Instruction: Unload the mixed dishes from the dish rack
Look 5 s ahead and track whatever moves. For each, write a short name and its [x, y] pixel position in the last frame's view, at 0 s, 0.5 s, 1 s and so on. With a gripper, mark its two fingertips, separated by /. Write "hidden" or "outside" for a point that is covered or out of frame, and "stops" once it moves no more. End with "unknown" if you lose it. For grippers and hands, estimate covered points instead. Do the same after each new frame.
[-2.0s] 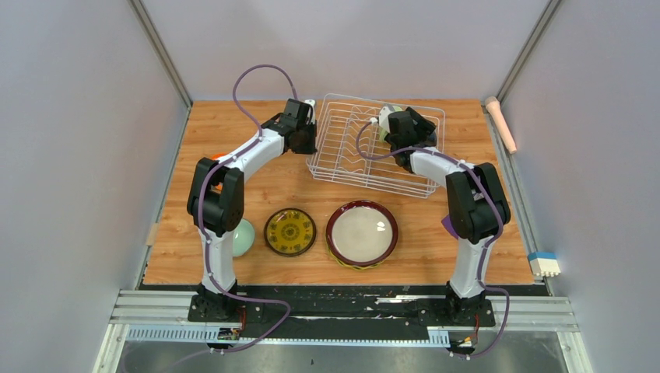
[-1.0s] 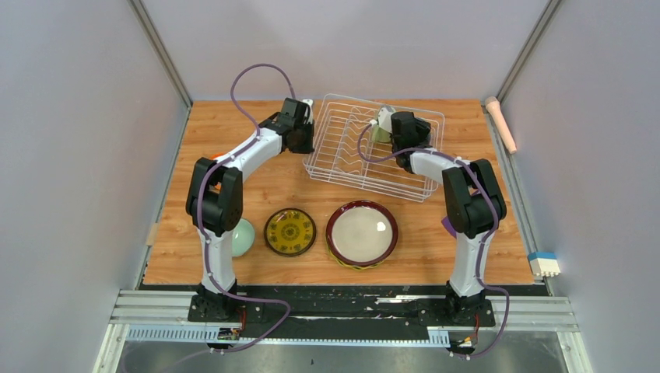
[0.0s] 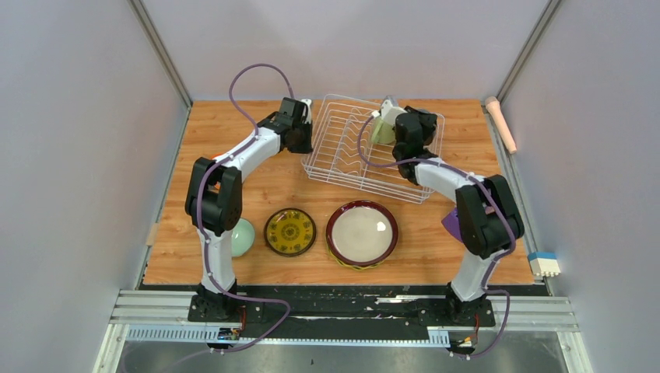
dark bowl with beige interior: [420, 126] [402, 144] [351, 217] [331, 230] [328, 228] [295, 217] [243, 218] [239, 232] [234, 235] stops
robot's left gripper: [311, 152]/[312, 152] [295, 151]/[320, 150] [286, 166]/[311, 165] [293, 212]/[317, 216] [311, 222]/[311, 222] [280, 222]/[280, 222] [216, 227]/[216, 227] [222, 247]/[222, 247] [212, 254]/[233, 234] [205, 237]/[229, 214] [220, 219]/[246, 202]
robot's right gripper: [432, 118]/[436, 115] [430, 141]/[435, 140] [356, 219]/[359, 218] [338, 237]/[342, 236] [337, 233]/[342, 233] [327, 212]/[347, 209] [341, 201]/[362, 200] [342, 200]/[365, 200] [343, 198]/[367, 199] [350, 181]/[377, 183] [366, 135]/[394, 145]

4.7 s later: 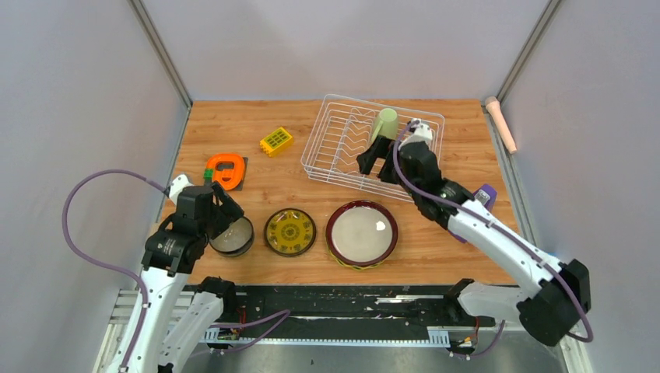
light green mug: [385, 126] [384, 127] [384, 127] hidden hidden [360, 152] [335, 187] [329, 184] [322, 184] [298, 187] [258, 187]
robot's left gripper: [212, 226]/[237, 206] [220, 221]/[246, 205] [220, 218]/[246, 202] [220, 218]/[246, 202] [225, 218]/[251, 203] [264, 203]/[281, 194] [306, 195]/[312, 191] [316, 186]/[318, 184] [318, 183]/[318, 183] [293, 175]/[293, 175] [267, 178]/[267, 178]
robot's right gripper: [360, 157]/[388, 164] [369, 128]/[396, 139] [376, 128]/[400, 137] [390, 138]/[392, 139] [395, 138]/[399, 139] [357, 171]/[359, 172] [334, 196]/[336, 196] [327, 203]/[328, 203] [323, 200]/[330, 201] [338, 192]/[357, 198] [350, 196]/[374, 202]

